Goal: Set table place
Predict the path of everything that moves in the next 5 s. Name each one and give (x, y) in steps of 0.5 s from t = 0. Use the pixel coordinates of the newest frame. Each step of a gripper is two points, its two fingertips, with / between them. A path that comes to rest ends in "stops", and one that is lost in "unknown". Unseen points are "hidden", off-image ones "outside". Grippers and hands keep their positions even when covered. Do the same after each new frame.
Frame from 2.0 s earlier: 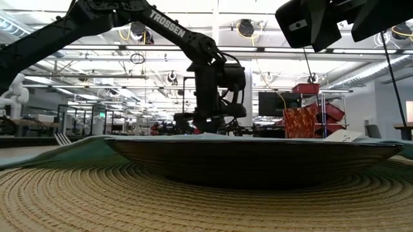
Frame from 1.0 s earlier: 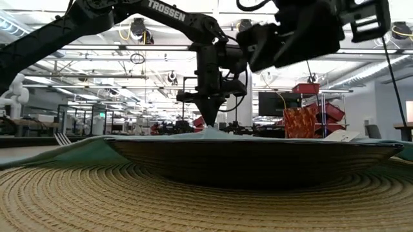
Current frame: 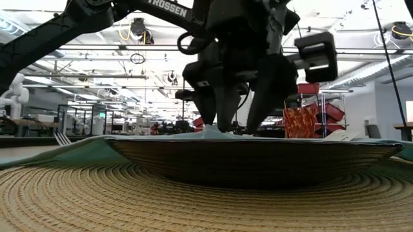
teal cloth napkin: (194, 144) (194, 144) (194, 144) (194, 144) (194, 143) (197, 138) (200, 119) (192, 95) (181, 79) (199, 82) (191, 93)
black plate: (254, 160) (254, 160) (254, 160) (254, 160) (255, 160) (263, 158) stops
round woven placemat: (216, 195) (216, 195) (216, 195) (216, 195) (217, 195) (223, 194) (227, 192) stops
robot's left gripper: (208, 126)/(208, 126) (209, 125)/(209, 125) (209, 125)/(209, 125) (210, 124)/(210, 124) (210, 125)/(210, 125) (218, 106)/(218, 106) (214, 80)/(214, 80) (207, 59)/(207, 59) (223, 49)/(223, 49) (207, 39)/(207, 39) (174, 77)/(174, 77)
robot's right gripper: (249, 129)/(224, 130) (228, 99)/(200, 99) (205, 143)/(177, 141) (204, 171)/(180, 169) (200, 175)/(199, 175) (205, 146)/(205, 146) (197, 68)/(197, 68) (196, 15)/(196, 15) outside outside (157, 47)/(157, 47)

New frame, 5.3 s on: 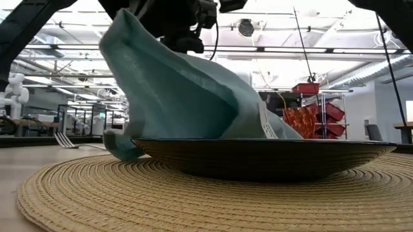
teal cloth napkin: (185, 101) (194, 117) stops
robot's left gripper: (171, 78)/(171, 78) (171, 78)/(171, 78) (157, 71)/(157, 71) (148, 68)/(148, 68) (154, 96)/(154, 96) (167, 91)/(167, 91) (163, 98)/(163, 98) (163, 116)/(163, 116) stops
robot's right gripper: (131, 44)/(129, 44) outside/(83, 14) outside outside outside (229, 61)/(231, 67) (224, 107)/(225, 112) (225, 113)/(229, 121) (233, 133)/(235, 138) (225, 134)/(223, 137) (218, 132)/(215, 135)

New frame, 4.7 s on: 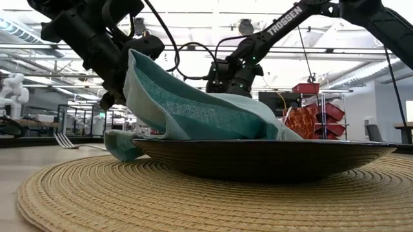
teal cloth napkin: (194, 117) (194, 117) (194, 117) (194, 117) (191, 118) (185, 123) (181, 126) (178, 125) stops
robot's left gripper: (164, 116)/(164, 116) (164, 116)/(164, 116) (164, 116)/(164, 116) (163, 116)/(163, 116) (163, 116)/(163, 116) (161, 118)/(161, 118) (168, 104)/(168, 104) (144, 125)/(144, 125) (103, 153)/(103, 153) (133, 137)/(133, 137) (123, 149)/(131, 139)
robot's right gripper: (220, 133)/(218, 136) (216, 131)/(213, 134) (217, 134)/(214, 136) (217, 143)/(214, 145) (213, 142)/(213, 142) (201, 103)/(201, 103) (204, 101)/(204, 101) (204, 100)/(204, 100) (205, 97)/(205, 97) (206, 96)/(206, 96) (209, 90)/(209, 90)

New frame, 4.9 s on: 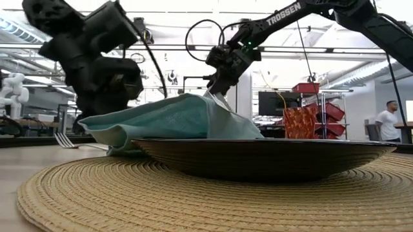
teal cloth napkin: (177, 124) (181, 121) (185, 119) (184, 117) (184, 114) (187, 107) (201, 80) (216, 54) (221, 48) (212, 76) (202, 103)
robot's left gripper: (124, 149)/(130, 143) (143, 126)/(150, 109) (138, 122)/(143, 101) (123, 146)/(130, 127) (122, 144)/(126, 130) (120, 133)/(122, 121) (139, 106)/(139, 106) (189, 2)/(189, 2) outside (202, 47)/(202, 47) (181, 90)/(181, 90)
robot's right gripper: (209, 93)/(209, 93) (212, 71)/(212, 71) (211, 69)/(211, 69) (209, 64)/(209, 64) (209, 64)/(209, 64) (209, 64)/(209, 64) (210, 64)/(210, 64) (221, 25)/(221, 25) (233, 11)/(233, 11) (212, 56)/(212, 56) (202, 80)/(202, 80)

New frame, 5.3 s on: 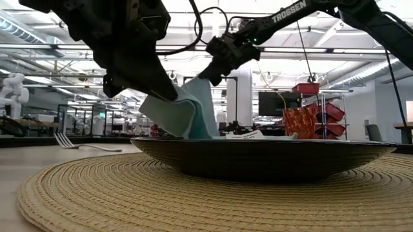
teal cloth napkin: (197, 119) (190, 125) (183, 129) (182, 132) (184, 137) (184, 137) (185, 138) (189, 139) (189, 139) (191, 139) (195, 139)
black plate: (263, 157) (263, 157) (263, 157) (263, 157) (263, 157) (263, 157) (265, 157) (270, 158) stops
round woven placemat: (227, 192) (227, 192) (227, 192) (227, 192) (227, 192) (227, 192) (228, 192) (234, 192) stops
robot's left gripper: (175, 97)/(175, 97) (159, 103)/(159, 103) (132, 119)/(133, 118) (97, 100)/(100, 84) (73, 128)/(73, 124) (92, 129)/(92, 130) (128, 152)/(129, 155) (135, 137)/(136, 139) (121, 117)/(123, 117) (131, 144)/(132, 149) (144, 152)/(147, 159)
robot's right gripper: (198, 76)/(198, 77) (199, 74)/(196, 80) (204, 76)/(201, 83) (214, 76)/(210, 85) (252, 24)/(239, 44) (286, 108)/(274, 117) (282, 104)/(267, 114) (294, 73)/(269, 98) (308, 89)/(280, 108) (288, 91)/(265, 106) (285, 87)/(261, 102)

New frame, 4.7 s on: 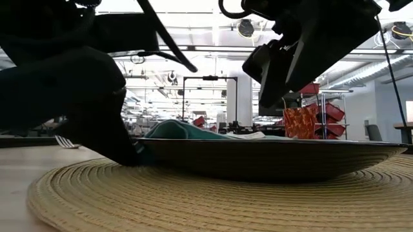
teal cloth napkin: (192, 139) (196, 139) (193, 138) (189, 137) (186, 136) (172, 133) (176, 135) (176, 128) (176, 123) (176, 120) (176, 117)
black plate: (272, 159) (274, 159) (274, 159) (274, 159) (274, 159) (245, 157) (254, 155) stops
round woven placemat: (235, 192) (237, 192) (237, 192) (237, 192) (237, 192) (218, 191) (243, 188) (245, 188) stops
robot's left gripper: (135, 159)/(137, 166) (143, 148)/(146, 156) (142, 150)/(142, 150) (135, 134)/(135, 134) (128, 135)/(128, 135) (127, 134)/(127, 134) (126, 135)/(126, 135) (137, 121)/(137, 121) (139, 100)/(139, 100) (138, 94)/(138, 94) (142, 80)/(142, 80)
robot's right gripper: (288, 90)/(264, 105) (280, 79)/(256, 96) (283, 82)/(258, 98) (282, 108)/(261, 114) (285, 130)/(268, 126) (269, 169)/(257, 156) (269, 153)/(257, 141) (263, 145)/(253, 133) (238, 118)/(230, 110) (190, 77)/(192, 75) (173, 90)/(180, 84)

